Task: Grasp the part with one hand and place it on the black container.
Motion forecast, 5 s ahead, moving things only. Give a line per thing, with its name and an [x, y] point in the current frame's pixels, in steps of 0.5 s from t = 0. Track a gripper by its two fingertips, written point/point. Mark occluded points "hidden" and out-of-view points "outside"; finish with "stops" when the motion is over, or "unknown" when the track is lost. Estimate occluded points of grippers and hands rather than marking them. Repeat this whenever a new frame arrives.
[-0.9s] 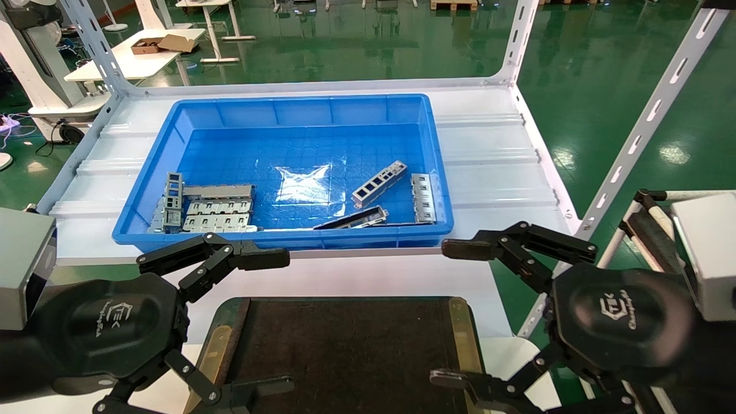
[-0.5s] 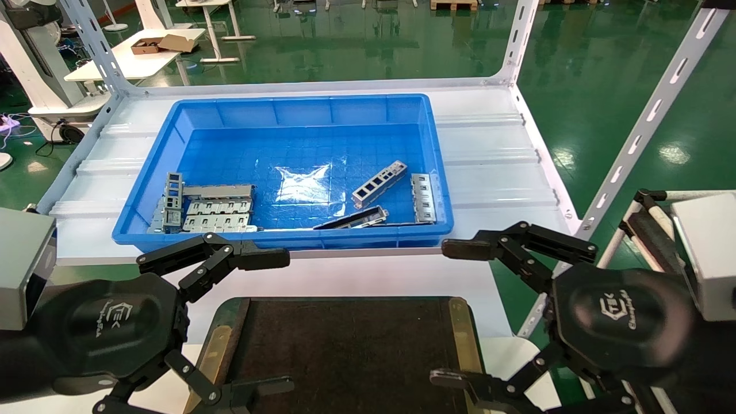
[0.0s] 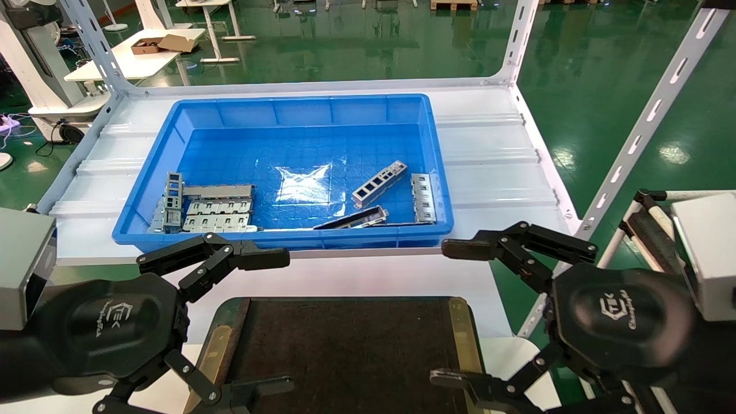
silver metal bracket: [379, 184] [379, 184] [379, 184] [379, 184] [379, 184] [379, 184] [379, 184] [379, 184] [379, 184] [379, 174] [388, 138]
robot's left gripper: [274, 375]/[274, 272] [274, 375]/[274, 272] [280, 367]/[278, 266] [316, 293]/[299, 216] [365, 232]/[338, 179] [390, 193]/[359, 159] [399, 188]/[368, 160] [388, 191]/[358, 167] [381, 196]/[359, 179] [377, 178]/[367, 171] [383, 142]/[375, 138]
robot's right gripper: [442, 377]/[442, 247] [442, 377]/[442, 247] [442, 377]/[442, 247] [442, 377]/[442, 247] [442, 377]/[442, 247] [442, 377]/[442, 247] [442, 377]/[442, 247] [438, 372]/[439, 250] [426, 348]/[427, 264] [417, 319]/[419, 287] [416, 306]/[417, 299]

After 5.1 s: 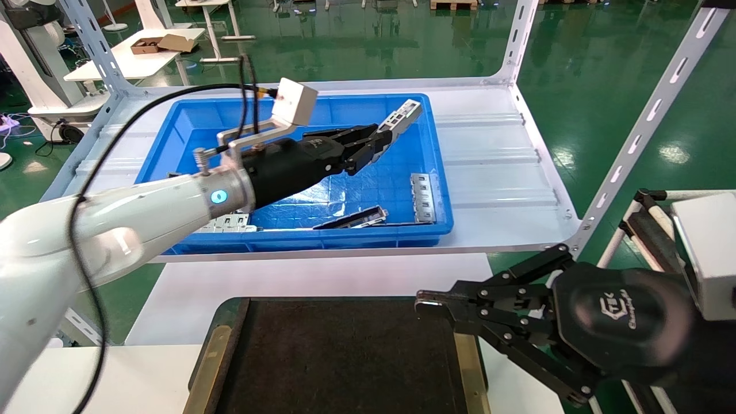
silver metal bracket: [391, 130] [400, 194] [379, 296] [378, 389] [378, 361] [378, 352] [369, 354] [365, 357] [366, 359] [371, 361] [371, 361]
robot's left gripper: [385, 142]/[378, 137] [380, 201]/[374, 195] [362, 307]/[356, 300] [367, 385]/[360, 379] [374, 366]/[367, 366] [375, 356]/[368, 357] [367, 359]/[360, 361] [363, 364]/[356, 366] [366, 364]/[358, 367] [382, 357]/[367, 360] [397, 374]/[367, 368]
robot's right gripper: [416, 306]/[417, 299] [416, 306]/[417, 299] [416, 306]/[417, 299] [416, 306]/[417, 299] [416, 306]/[417, 299] [416, 306]/[417, 299] [416, 306]/[417, 299] [416, 306]/[417, 299] [416, 308]/[417, 298] [418, 325]/[420, 282] [429, 356]/[431, 259]

